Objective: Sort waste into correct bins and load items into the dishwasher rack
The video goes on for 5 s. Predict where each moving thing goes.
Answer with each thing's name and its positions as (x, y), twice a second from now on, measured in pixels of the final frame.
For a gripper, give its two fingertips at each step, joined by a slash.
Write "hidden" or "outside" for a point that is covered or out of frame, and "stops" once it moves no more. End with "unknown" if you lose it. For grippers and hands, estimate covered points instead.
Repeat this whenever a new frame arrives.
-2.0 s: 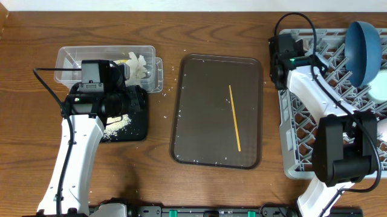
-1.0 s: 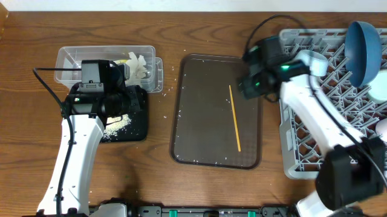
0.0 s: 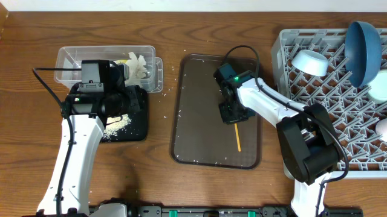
wooden chopstick: (235, 118) (234, 115) (258, 98) hidden hidden hidden hidden hidden hidden hidden hidden
robot's left gripper: (132, 100)/(145, 97) (132, 100)/(145, 97) (132, 100)/(145, 97) (132, 100)/(145, 97) (132, 100)/(145, 97) (132, 100)/(145, 97) (131, 88)/(149, 86) (121, 114)/(145, 112) (109, 110)/(138, 108) (103, 110)/(135, 108) (102, 110)/(135, 107)
robot's right gripper: (234, 121)/(237, 120) (236, 120)/(236, 120) (258, 91)/(258, 91) (295, 97)/(295, 97) (296, 103)/(296, 103) (292, 104)/(305, 104) (275, 64)/(299, 65) (282, 78)/(312, 81) (296, 91)/(329, 96) (302, 119)/(336, 127) (298, 137)/(331, 145)

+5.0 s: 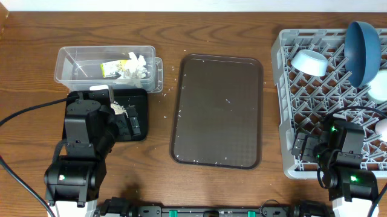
robot's left gripper: (102, 110)/(135, 107) (102, 123)/(135, 120) (100, 130)/(131, 126) (102, 126)/(131, 122) stops
robot's right gripper: (298, 137)/(331, 145) (298, 137)/(331, 145) (298, 137)/(331, 145) (298, 137)/(331, 145) (298, 137)/(331, 145) (298, 137)/(331, 145) (298, 136)/(331, 144) (305, 131)/(341, 139) (305, 132)/(340, 140) (310, 123)/(346, 130) (308, 121)/(344, 129)

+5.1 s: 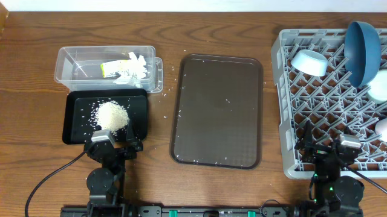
robot's right gripper: (308, 122)/(344, 129) (301, 122)/(334, 129) (296, 122)/(330, 127) (295, 122)/(328, 127) (288, 123)/(321, 125) stops

